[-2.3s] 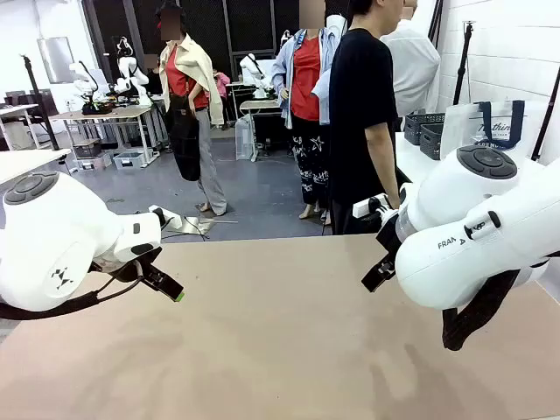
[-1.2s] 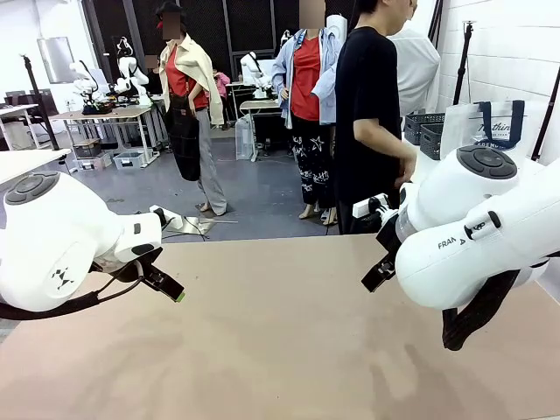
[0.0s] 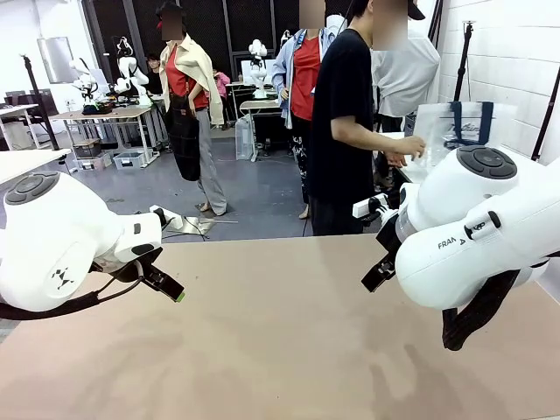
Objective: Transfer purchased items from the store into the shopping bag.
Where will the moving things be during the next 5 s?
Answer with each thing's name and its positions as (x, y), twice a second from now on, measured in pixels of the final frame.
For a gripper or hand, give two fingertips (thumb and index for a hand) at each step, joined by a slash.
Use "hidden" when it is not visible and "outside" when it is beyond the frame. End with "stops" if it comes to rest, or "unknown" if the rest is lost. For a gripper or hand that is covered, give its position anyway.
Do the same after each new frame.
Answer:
translucent tote bag with navy handles: (460, 144) (416, 148) (367, 161) (311, 206) (294, 229) (277, 252) stops
hand on the left: (422, 142)/(424, 147) (373, 152)/(378, 159) (325, 165)/(331, 173) (290, 185)/(288, 199) (272, 214)/(269, 230) (255, 242)/(251, 261) (259, 242)/(255, 260) outside (286, 192)/(291, 207) outside outside
hand on the right: (405, 163)/(401, 167) outside outside (331, 189)/(331, 205) (321, 222)/(324, 239) (312, 255)/(318, 274) (315, 259)/(323, 270) (353, 199)/(360, 210) outside outside (341, 210)/(344, 220)
robot's left gripper: (180, 298)/(152, 282) (180, 298)/(152, 282) (180, 298)/(152, 282) (180, 298)/(152, 282) (180, 298)/(152, 282) (180, 298)/(152, 282) (180, 298)/(152, 282) (180, 298)/(152, 282) (186, 284)/(156, 273) (195, 222)/(162, 218) (205, 193)/(172, 190)
robot's right gripper: (399, 267)/(366, 293) (399, 267)/(366, 293) (399, 267)/(366, 293) (399, 267)/(366, 293) (399, 267)/(366, 293) (399, 267)/(366, 293) (399, 267)/(366, 293) (399, 268)/(365, 293) (388, 256)/(353, 280) (363, 205)/(325, 223) (347, 175)/(307, 190)

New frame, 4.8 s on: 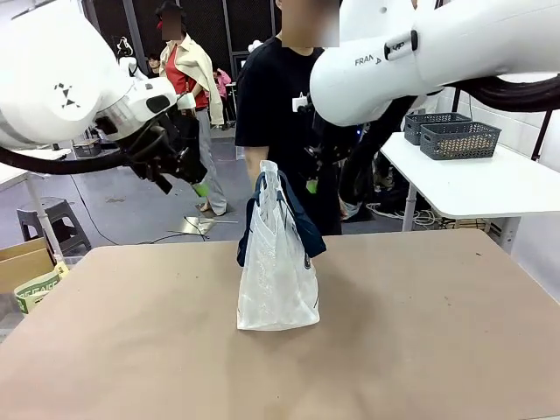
translucent tote bag with navy handles: (278, 255) (278, 255) (278, 255) (278, 255) (278, 255) (278, 255) (278, 255) (278, 254) (276, 250) (271, 249) (267, 247)
dark grey plastic basket: (459, 140) (459, 140) (459, 140) (459, 140) (459, 140) (459, 139) (461, 130) (466, 120) (460, 139) (434, 176) (408, 214)
hand on the left: outside outside (370, 206)/(366, 217) (407, 157)/(405, 162) (439, 142)/(449, 145) (439, 143)/(452, 147) (442, 135)/(455, 138) (441, 127)/(456, 131) (424, 136)/(436, 145) (391, 156)/(396, 176) (358, 176)/(355, 207)
hand on the right: (341, 210)/(344, 220) outside outside (420, 128)/(421, 140) (422, 128)/(425, 138) outside outside outside outside outside (375, 173)/(383, 190)
robot's left gripper: (203, 196)/(170, 193) (205, 196)/(172, 194) (222, 191)/(182, 196) (252, 187)/(211, 199) (259, 190)/(219, 204) (270, 204)/(231, 218) (271, 210)/(233, 224) (269, 213)/(238, 225) (260, 218)/(247, 223) (245, 221)/(244, 222) (222, 223)/(221, 223)
robot's right gripper: (349, 179)/(310, 195) (347, 178)/(307, 193) (345, 180)/(299, 186) (318, 170)/(272, 171) (311, 180)/(265, 181) (314, 192)/(269, 193) (317, 198)/(272, 199) (311, 201)/(274, 201) (297, 210)/(283, 210) (295, 206)/(294, 206) (316, 210)/(316, 210)

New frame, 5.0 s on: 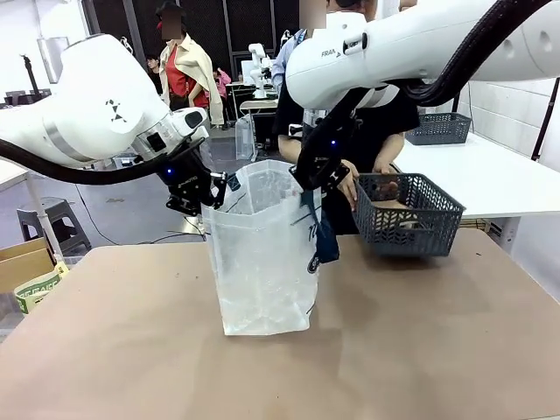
dark grey plastic basket: (408, 214) (416, 238) (424, 262) (427, 272) stops
brown spiral notebook: (394, 213) (399, 235) (405, 257) (407, 265) (411, 242) (405, 224) (391, 220) (387, 220) (386, 222) (381, 211) (363, 182)
black scissors: hidden hidden hidden hidden (424, 276) (424, 276) (424, 276) (424, 276) (424, 276) (425, 263) (419, 229)
black and white marker: hidden hidden (415, 291) (415, 291) (415, 291) (415, 291) (415, 291) hidden hidden hidden (434, 219)
hand on the left: (358, 176)/(355, 207) (363, 195)/(358, 223) (368, 214)/(361, 240) (372, 212)/(361, 241) (380, 190)/(370, 208) (378, 182)/(375, 198) (366, 185)/(372, 210) (363, 189)/(366, 212) (361, 194)/(359, 211) (355, 189)/(352, 201) (336, 165)/(335, 176)
hand on the right: (375, 173)/(383, 190) (386, 188)/(395, 203) (396, 203)/(406, 217) (402, 188)/(429, 204) (419, 218)/(440, 226) (420, 223)/(442, 228) (418, 266)/(444, 273) (417, 270)/(438, 281) (417, 264)/(429, 280) (420, 246)/(428, 265) (420, 212)/(429, 229)
robot's right gripper: (316, 210)/(316, 210) (328, 209)/(328, 209) stops

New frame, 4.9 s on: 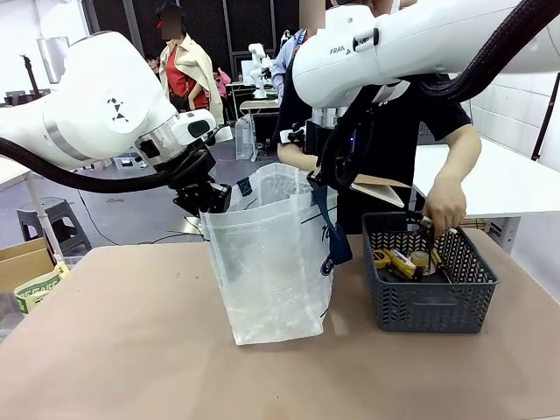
brown spiral notebook: (374, 187) (318, 159) (263, 131) (264, 172) (269, 221) (274, 274) (275, 284) stops
black scissors: (425, 236) (394, 199) (362, 161) (358, 169) (340, 159) (290, 126) (253, 143) (251, 171) hidden hidden hidden
black and white marker: (440, 225) (409, 194) (378, 164) (365, 172) (351, 159) (308, 121) (274, 138) (277, 169) hidden hidden hidden
hand on the left: (347, 172)/(346, 184) (294, 136)/(290, 147) (242, 99)/(235, 111) (247, 139)/(236, 150) (255, 161)/(243, 174) (246, 136)/(237, 149) (229, 120)/(218, 134) (229, 130)/(222, 149) (255, 145)/(250, 161) (320, 189)/(315, 201) (395, 255)/(388, 273)
hand on the right: (426, 219)/(437, 236) (397, 185)/(400, 202) (367, 150)/(363, 168) (355, 159)/(355, 177) (342, 149)/(339, 166) (300, 115)/(296, 131) (258, 136)/(258, 156) (252, 180)/(261, 194) (248, 204)/(255, 208) outside (408, 253)/(444, 275)

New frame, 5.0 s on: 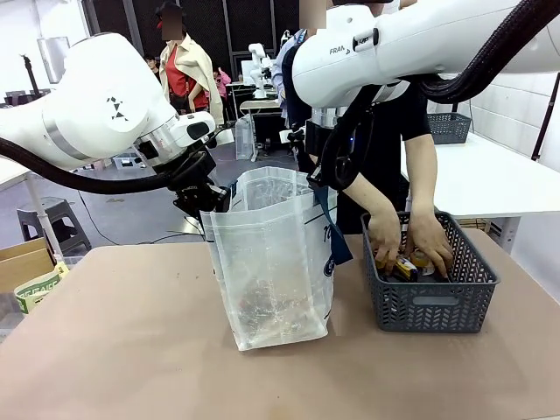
yellow utility knife: (400, 266) (396, 267) (401, 269) hidden hidden (291, 144) (261, 161) (254, 197) hidden hidden hidden
white marker with blue cap: (404, 262) (403, 263) (405, 264) hidden hidden (290, 129) (268, 146) (265, 190) hidden hidden hidden
yellowish tape roll: (420, 260) (419, 262) (418, 262) (415, 244) (412, 226) (380, 174) (296, 127) (271, 143) hidden hidden hidden
yellow and black screwdriver: (440, 264) (440, 264) (438, 265) (435, 249) (433, 232) (394, 188) (303, 147) (285, 159) hidden hidden hidden
hand on the left: (395, 255)/(388, 273) (398, 256)/(391, 269) (399, 256)/(391, 270) (368, 217)/(364, 231) (337, 178)/(337, 191) (293, 135)/(291, 155) (266, 143)/(253, 166) (268, 176)/(251, 196) (286, 146)/(278, 161) (304, 115)/(304, 125) (419, 232)/(415, 246)
hand on the right: (408, 253)/(444, 275) (404, 255)/(434, 272) (404, 254)/(440, 265) (408, 238)/(438, 252) (412, 222)/(436, 240) (382, 172)/(393, 196) (294, 123)/(298, 147) (286, 140)/(294, 171) (325, 162)/(334, 187) (363, 184)/(374, 203) (410, 244)/(432, 259)

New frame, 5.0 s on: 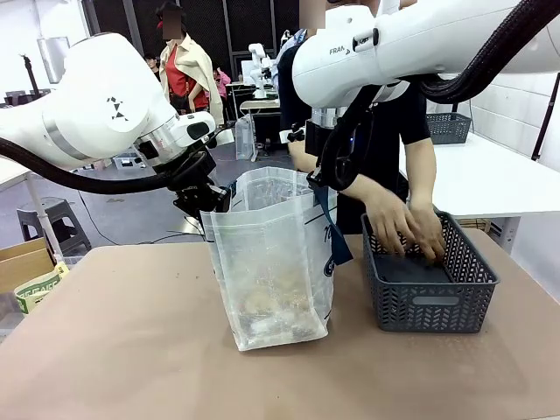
flat black item: (413, 277) (413, 277) (415, 270) (369, 221) (289, 144) (267, 169) (260, 253) hidden hidden hidden hidden
hand on the left: (419, 232)/(415, 246) (413, 272)/(397, 279) (411, 258)/(400, 276) (361, 205)/(358, 229) (279, 135)/(283, 157) (265, 147)/(257, 170) (264, 157)/(252, 180) (268, 140)/(266, 155) outside outside outside
hand on the right: (410, 244)/(432, 259) (416, 258)/(447, 268) (417, 256)/(446, 274) (374, 209)/(390, 230) (302, 135)/(300, 153) (276, 149)/(282, 171) (261, 166)/(266, 195) (292, 106)/(285, 117) (370, 197)/(373, 213) (384, 214)/(390, 231) (385, 215)/(392, 231)

